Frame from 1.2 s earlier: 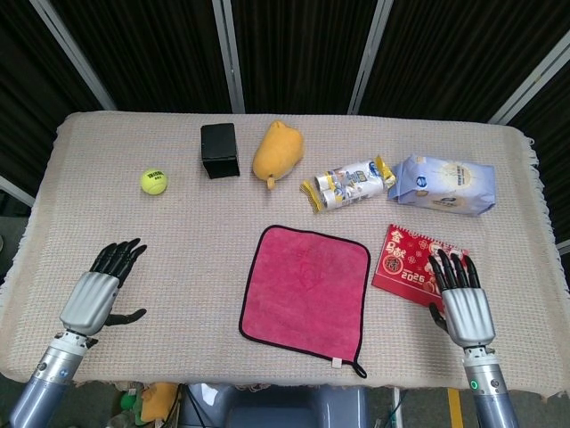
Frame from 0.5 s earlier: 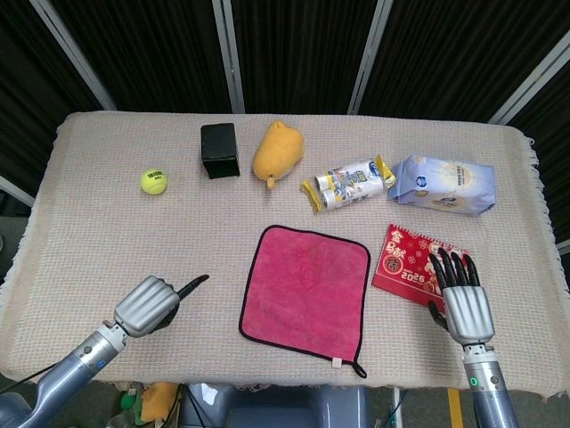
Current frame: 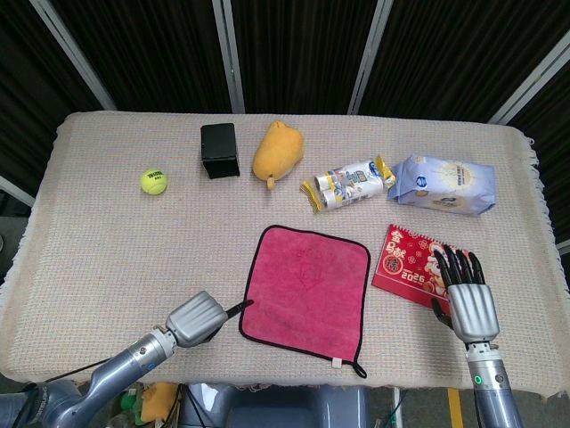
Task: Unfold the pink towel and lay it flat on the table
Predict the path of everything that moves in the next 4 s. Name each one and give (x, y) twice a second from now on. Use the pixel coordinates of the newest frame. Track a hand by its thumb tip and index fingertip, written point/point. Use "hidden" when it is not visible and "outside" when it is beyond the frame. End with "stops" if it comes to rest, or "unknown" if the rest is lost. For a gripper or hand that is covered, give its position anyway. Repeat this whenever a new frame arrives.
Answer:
left robot hand: (220, 325)/(253, 301) (242, 336)/(273, 319) (245, 337)/(268, 323) (242, 340)/(263, 328) (236, 343)/(257, 330) (233, 341)/(259, 321) (209, 333)/(238, 290) (161, 332)/(179, 276) (102, 334)/(100, 275)
right robot hand: (434, 300)/(436, 251) (436, 298)/(437, 250) (435, 298)/(437, 250) (433, 298)/(436, 250) (432, 299)/(434, 251) (430, 300)/(432, 252) (429, 302)/(429, 255) (433, 310)/(431, 262) (440, 320)/(437, 271)

